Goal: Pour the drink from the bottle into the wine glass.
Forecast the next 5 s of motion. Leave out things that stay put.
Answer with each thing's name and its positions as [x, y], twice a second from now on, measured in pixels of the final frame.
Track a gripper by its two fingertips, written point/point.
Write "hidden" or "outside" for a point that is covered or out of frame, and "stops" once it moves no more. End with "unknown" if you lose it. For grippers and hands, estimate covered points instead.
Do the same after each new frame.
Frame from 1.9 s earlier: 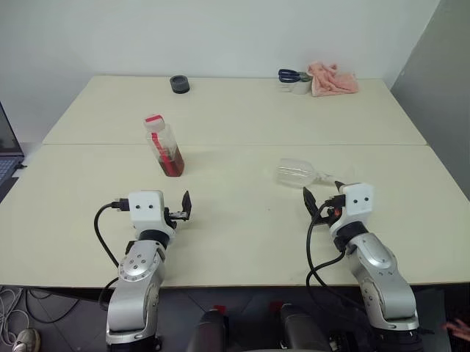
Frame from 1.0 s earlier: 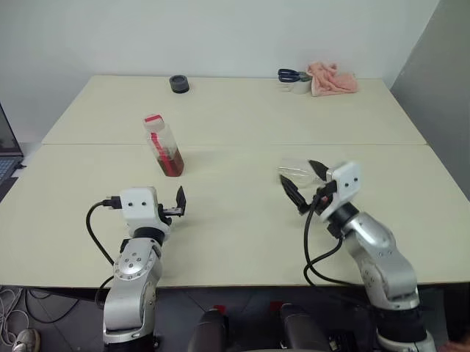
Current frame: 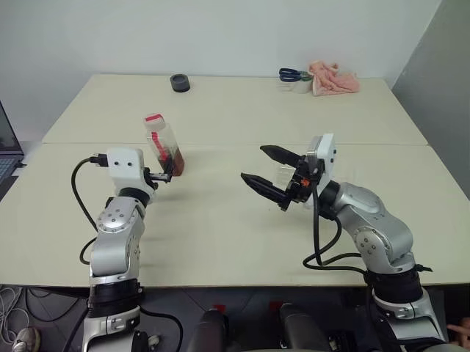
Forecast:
clear plastic bottle with red tape: [164, 147] [164, 147] [165, 146] [191, 144] [241, 161] [253, 166] [255, 172] stops
white bottle cap with red tape: [154, 122] [154, 122] [155, 121] [184, 116] [242, 132] [256, 136] [256, 134] [259, 140] [260, 144] stops
left gripper: [129, 155]/[170, 154] [138, 139]/[176, 140] [147, 134]/[175, 133] [174, 128]/[201, 130] [234, 141]/[255, 151] [247, 145]/[268, 158] [258, 148]/[274, 165] [262, 152]/[279, 170] [258, 154]/[277, 169] stops
right gripper: [241, 175]/[260, 147] [239, 171]/[259, 143] [244, 169]/[266, 142] [245, 144]/[271, 122] [243, 134]/[271, 117] [244, 133]/[261, 123] [245, 134]/[248, 118] [256, 145]/[265, 121] [249, 146]/[269, 120] [243, 142]/[260, 122] [240, 148]/[262, 123]

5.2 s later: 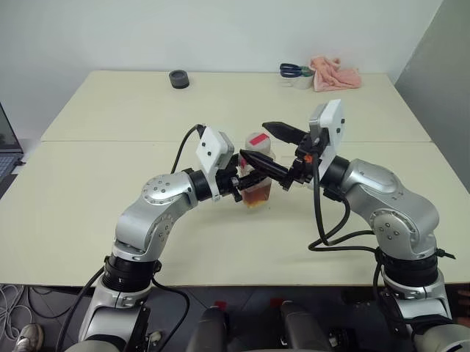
clear plastic bottle with red tape: [256, 175] [256, 177] [252, 191] [255, 190] [256, 174] [257, 178] [258, 197] [258, 180] [258, 169] stops
white bottle cap with red tape: [258, 144] [257, 143] [253, 153] [260, 159] [259, 142] [260, 144] [262, 158] [259, 143] [258, 134] stops
left gripper: [256, 154]/[275, 168] [257, 154]/[274, 171] [262, 166]/[274, 191] [262, 167]/[276, 190] [257, 153]/[274, 171] [260, 156]/[277, 176] [266, 174]/[280, 199] [261, 158]/[278, 178] [258, 148]/[276, 165] stops
right gripper: [239, 151]/[262, 124] [244, 148]/[254, 130] [248, 165]/[246, 137] [263, 174]/[269, 139] [242, 150]/[263, 122] [241, 146]/[251, 125] [239, 169]/[238, 130] [240, 154]/[253, 118] [242, 144]/[263, 111] [248, 147]/[269, 114] [242, 147]/[259, 111]

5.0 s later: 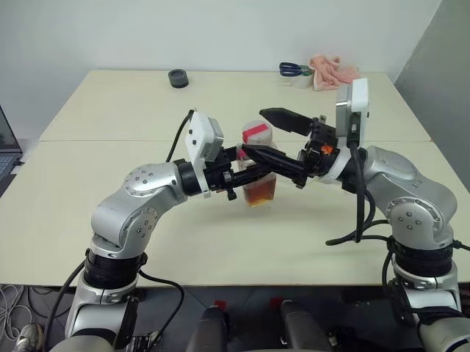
clear plastic bottle with red tape: [257, 169] [253, 169] [249, 170] [240, 171] [239, 168] [237, 165] [237, 164] [162, 129] [138, 140] [137, 146] [137, 146]
white bottle cap with red tape: [257, 133] [276, 143] [300, 154] [316, 179] [314, 189] [312, 200] [317, 205] [328, 211] stops
left gripper: [258, 148]/[275, 165] [254, 149]/[272, 165] [249, 151]/[268, 166] [240, 151]/[259, 165] [237, 148]/[257, 161] [235, 144]/[256, 156] [234, 143]/[256, 155] [147, 116]/[175, 114] [120, 127]/[146, 124] [121, 143]/[152, 140] [135, 174]/[173, 174]
right gripper: [242, 147]/[259, 111] [259, 149]/[275, 121] [286, 156]/[299, 139] [304, 177]/[317, 167] [297, 189]/[316, 177] [291, 201]/[315, 187] [285, 194]/[309, 182] [269, 183]/[283, 147] [243, 181]/[255, 144] [246, 180]/[259, 147] [261, 184]/[278, 154]

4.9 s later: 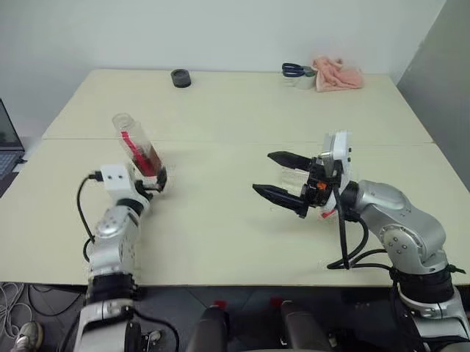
clear wine glass: [312, 172] [312, 172] [312, 172] [312, 172] [311, 172] [229, 110] [219, 136] [219, 132] [220, 128] [221, 143] [228, 147]
left gripper: [125, 169]/[164, 166] [177, 197]/[206, 206] [212, 198]/[235, 220] [241, 201]/[259, 232] [239, 205]/[257, 235] [208, 212]/[234, 233] [184, 214]/[216, 229] [168, 213]/[202, 224] [151, 213]/[187, 220] [145, 209]/[183, 215] [144, 206]/[181, 212]
right gripper: [253, 186]/[267, 155] [297, 178]/[319, 153] [311, 183]/[321, 156] [322, 187]/[323, 160] [321, 178]/[322, 172] [238, 133]/[244, 128] [222, 156]/[228, 153] [218, 152]/[225, 149] [215, 148]/[222, 145] [218, 160]/[225, 157] [221, 178]/[237, 163]

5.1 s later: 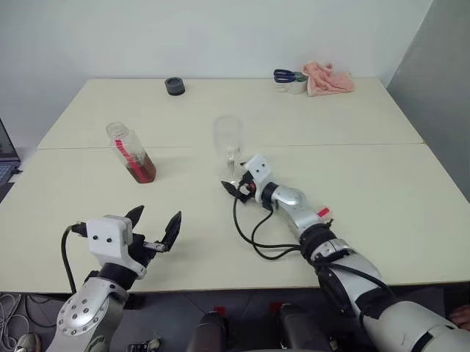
clear plastic bottle with red tape: [131, 153] [129, 154] [138, 149] [135, 148] [135, 148] [135, 148] [136, 148] [137, 149] [167, 116] [193, 88] [203, 87]
left gripper: [144, 205]/[181, 211] [137, 197]/[174, 201] [107, 204]/[147, 202] [94, 179]/[134, 175] [111, 166]/[147, 167] [122, 154]/[157, 158] [126, 149]/[157, 150] [128, 147]/[152, 147] [158, 110]/[182, 122] [185, 73]/[209, 98] [193, 74]/[214, 99]
right gripper: [221, 181]/[240, 164] [234, 186]/[253, 168] [266, 204]/[280, 179] [260, 213]/[267, 175] [258, 208]/[268, 171] [258, 203]/[271, 168] [260, 200]/[273, 167] [261, 200]/[275, 167] [268, 168]/[291, 141] [269, 159]/[293, 133] [266, 152]/[291, 127]

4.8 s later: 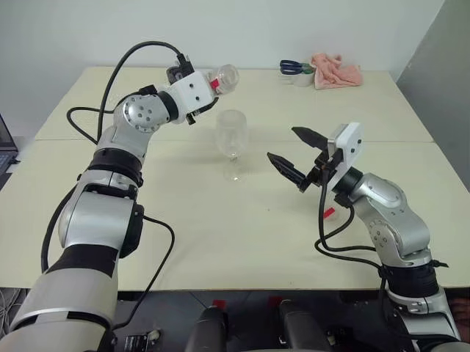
clear plastic bottle with red tape: [203, 87] [201, 89] [200, 90] [198, 91] [196, 88] [195, 85] [194, 84] [192, 84] [195, 76] [151, 97] [143, 138]
left gripper: [193, 75]/[218, 98] [194, 72]/[207, 101] [193, 72]/[200, 104] [192, 73]/[195, 105] [191, 71]/[190, 103] [192, 67]/[186, 99] [191, 67]/[185, 99] [189, 67]/[183, 99] [194, 58]/[197, 89] [141, 100]/[163, 102] [133, 138]/[158, 137]
right gripper: [267, 153]/[292, 128] [265, 150]/[289, 124] [264, 149]/[288, 123] [263, 149]/[288, 123] [263, 150]/[287, 124] [263, 152]/[287, 127] [262, 153]/[286, 127] [262, 153]/[286, 127] [262, 152]/[286, 126] [256, 185]/[274, 154] [254, 199]/[269, 167]

